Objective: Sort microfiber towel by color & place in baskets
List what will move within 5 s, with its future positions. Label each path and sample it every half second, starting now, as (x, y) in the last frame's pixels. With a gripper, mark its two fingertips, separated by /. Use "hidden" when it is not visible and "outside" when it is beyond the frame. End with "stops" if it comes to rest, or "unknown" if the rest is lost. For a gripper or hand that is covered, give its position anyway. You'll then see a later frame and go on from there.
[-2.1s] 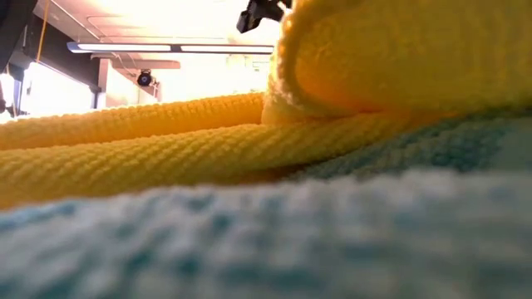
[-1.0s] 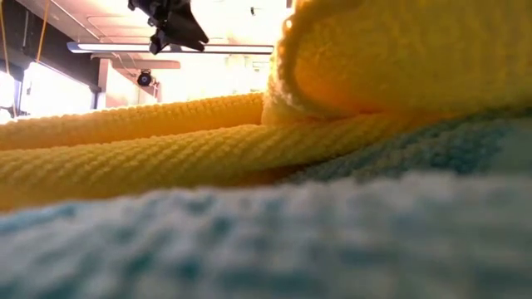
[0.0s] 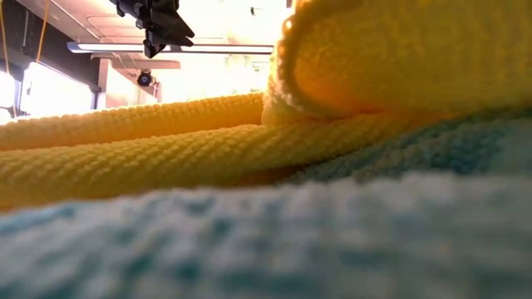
yellow microfiber towel: (291, 104) (291, 104) (291, 104) (291, 104) (291, 104) (291, 104) (291, 104) (291, 104) (283, 103) (266, 86) (307, 34)
blue microfiber towel: (295, 228) (295, 228) (295, 228) (295, 228) (295, 228) (295, 228) (295, 228) (295, 228) (298, 225) (313, 208) (316, 193)
left gripper: (194, 35)/(193, 45) (194, 34)/(192, 44) (193, 33)/(192, 44) (193, 32)/(191, 43) (203, 7)/(202, 17) outside outside outside (157, 141)/(191, 137) (137, 158)/(158, 154) outside
right gripper: outside outside outside outside outside outside outside outside outside (519, 39)/(530, 45) (501, 33)/(529, 39)

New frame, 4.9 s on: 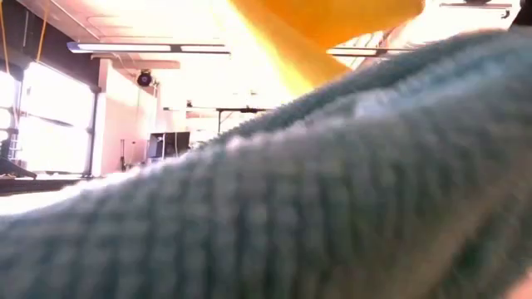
yellow microfiber towel: (316, 29) (269, 53) (285, 73) (280, 107) (271, 139) hidden hidden hidden hidden hidden hidden
left gripper: outside outside (263, 13)/(260, 17) (275, 54)/(272, 59) (279, 103)/(274, 107) (280, 115)/(274, 118) (280, 117)/(273, 119) (281, 119)/(272, 121) (272, 133)/(261, 135) (265, 138)/(254, 139) (261, 129)/(253, 130)
right gripper: (509, 30)/(530, 37) (469, 43)/(521, 48) (428, 60)/(483, 66) (412, 70)/(466, 77) (407, 73)/(461, 81) stops

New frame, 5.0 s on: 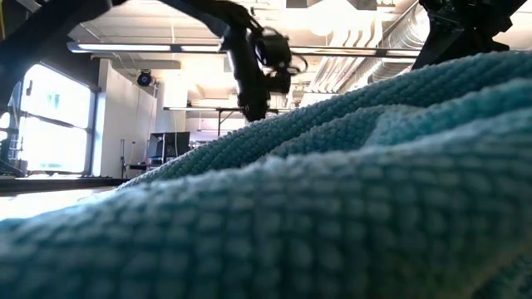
left gripper: (261, 129)/(253, 130) (293, 106)/(289, 108) (298, 145)/(286, 148) (299, 141)/(275, 141) (282, 83)/(246, 78) (248, 57)/(226, 59) (214, 31)/(206, 40) (176, 11)/(179, 24) (142, 2)/(148, 13) (138, 0)/(144, 10) (138, 0)/(144, 10)
right gripper: (409, 73)/(463, 81) (409, 73)/(463, 81) (405, 74)/(459, 81) (409, 74)/(463, 81) (419, 73)/(471, 78) (425, 70)/(479, 59) (430, 66)/(486, 40) (433, 64)/(490, 29) outside outside outside

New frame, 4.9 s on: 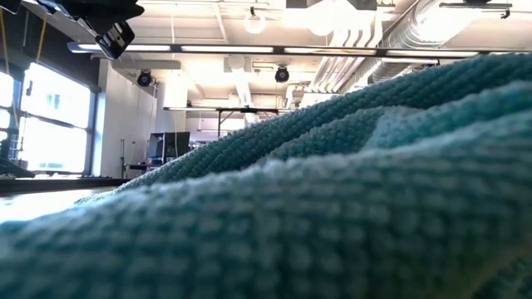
yellow microfiber towel: hidden hidden hidden (505, 46) (353, 87) (374, 83) (404, 73) (433, 62) (457, 54) hidden hidden
blue microfiber towel: hidden hidden hidden hidden (389, 58) (399, 60) hidden hidden hidden (403, 90) (392, 96)
left gripper: (138, 0)/(144, 10) (139, 0)/(145, 8) (143, 1)/(149, 12) (133, 3)/(139, 14) (124, 3)/(130, 13) (131, 12)/(136, 22) (132, 7)/(137, 15) (133, 3)/(137, 9) (133, 0)/(137, 4) (130, 0)/(135, 3) (125, 0)/(130, 10)
right gripper: outside outside outside outside (374, 25)/(384, 27) (386, 29)/(394, 31) outside outside outside (418, 90)/(430, 90) (406, 98)/(417, 98)

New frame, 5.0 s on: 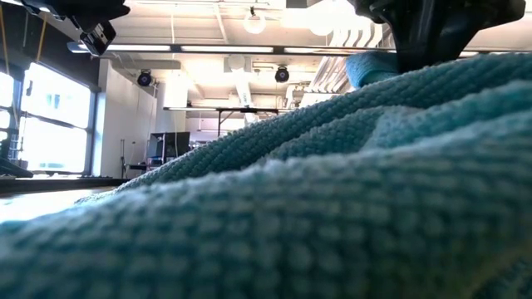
blue microfiber towel: (392, 96) (399, 98) (428, 75) (399, 60) (392, 59) (403, 73) (403, 86) (402, 96) hidden hidden hidden
left gripper: (125, 0)/(130, 10) (125, 0)/(130, 10) (125, 0)/(130, 10) (126, 0)/(131, 10) (131, 5)/(135, 15) (138, 14)/(141, 24) (145, 24)/(145, 34) (149, 31)/(147, 41) stops
right gripper: (406, 98)/(417, 98) (418, 96)/(430, 96) (417, 33)/(426, 33) outside outside (402, 28)/(410, 29) (402, 45)/(409, 46) (404, 84)/(412, 85) (401, 133)/(410, 133) (391, 142)/(402, 142) (386, 132)/(400, 134)

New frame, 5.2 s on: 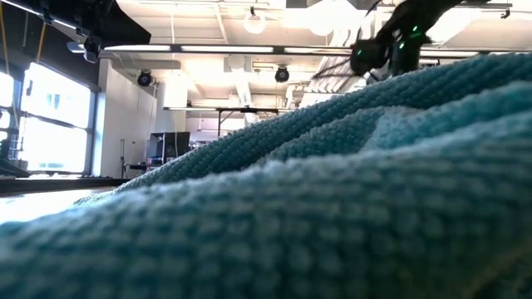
right gripper: (384, 129)/(399, 130) (366, 112)/(382, 116) (373, 142)/(388, 144) (378, 157)/(390, 158) (382, 139)/(392, 140) (401, 134)/(413, 135) (428, 149)/(445, 149) (426, 148)/(444, 148) (425, 146)/(443, 146) (410, 131)/(429, 132) (399, 118)/(419, 120)

